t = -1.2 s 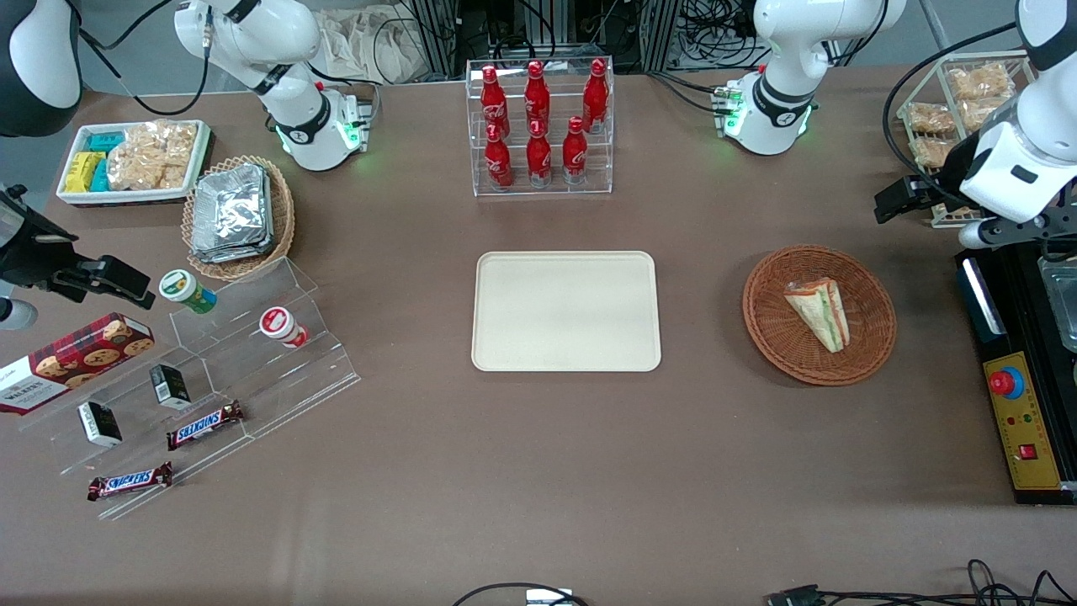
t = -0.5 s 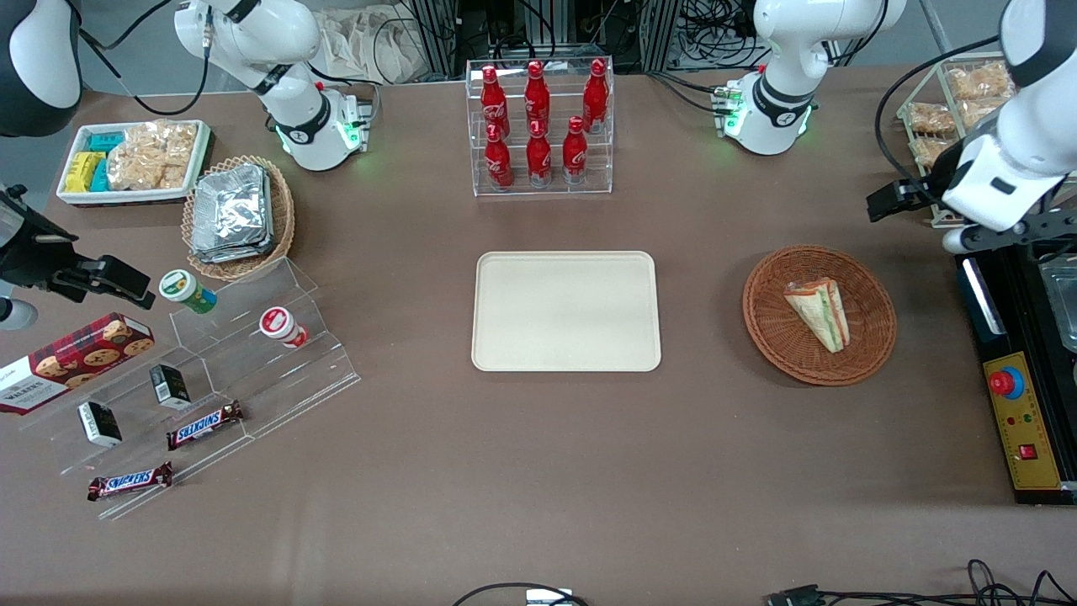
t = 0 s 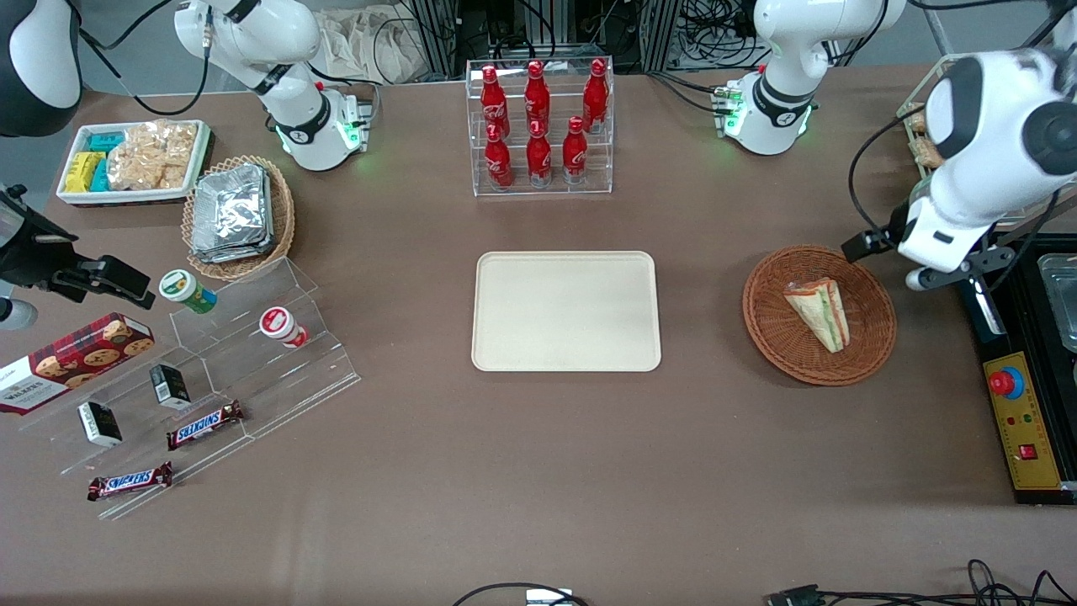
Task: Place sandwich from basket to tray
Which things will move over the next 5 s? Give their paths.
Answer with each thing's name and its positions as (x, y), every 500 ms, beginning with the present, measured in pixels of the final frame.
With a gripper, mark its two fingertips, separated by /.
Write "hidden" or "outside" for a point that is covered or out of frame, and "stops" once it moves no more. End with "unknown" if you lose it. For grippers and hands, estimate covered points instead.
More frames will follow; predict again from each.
wrapped triangular sandwich: (819, 313) (819, 313) (820, 313) (821, 313) (867, 274) (911, 228) (756, 248) (640, 277) (633, 307) stops
gripper: (851, 258)/(903, 241) (825, 300)/(865, 280) (807, 310)/(844, 289) (813, 308)/(835, 295) (864, 264)/(874, 259) (909, 209)/(923, 206) (697, 208)/(709, 205) (623, 250)/(633, 249) (623, 283)/(632, 284) (625, 294)/(633, 295) (626, 297)/(655, 296)

